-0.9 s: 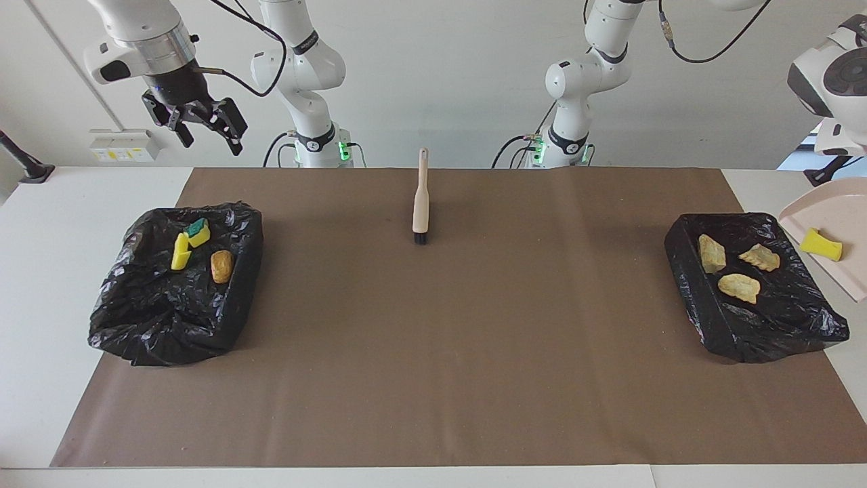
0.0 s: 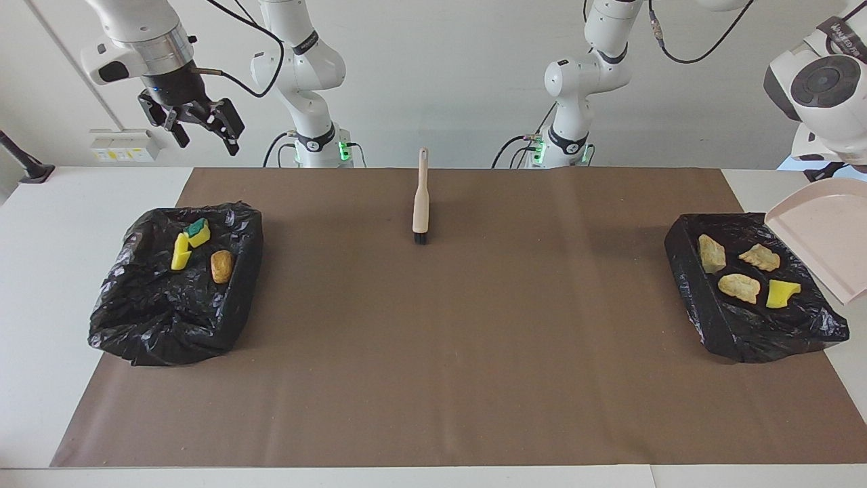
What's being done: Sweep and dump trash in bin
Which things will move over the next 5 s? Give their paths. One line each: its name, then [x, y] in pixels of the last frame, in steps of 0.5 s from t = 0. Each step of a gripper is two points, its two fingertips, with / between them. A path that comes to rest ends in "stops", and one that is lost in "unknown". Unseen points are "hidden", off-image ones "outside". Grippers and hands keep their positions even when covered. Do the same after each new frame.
pink dustpan: [832, 232] [792, 244] [666, 277] [545, 303] [462, 321] [432, 326] [425, 321] stops
robot's left gripper: outside [805, 199]/[820, 209] [667, 227]/[682, 234] [534, 254]/[548, 257] [461, 272]/[474, 273] [428, 278]/[440, 280] [416, 276]/[447, 279] [431, 275]/[471, 279] [509, 242]/[555, 247] [609, 194]/[661, 198] [658, 168]/[711, 171]

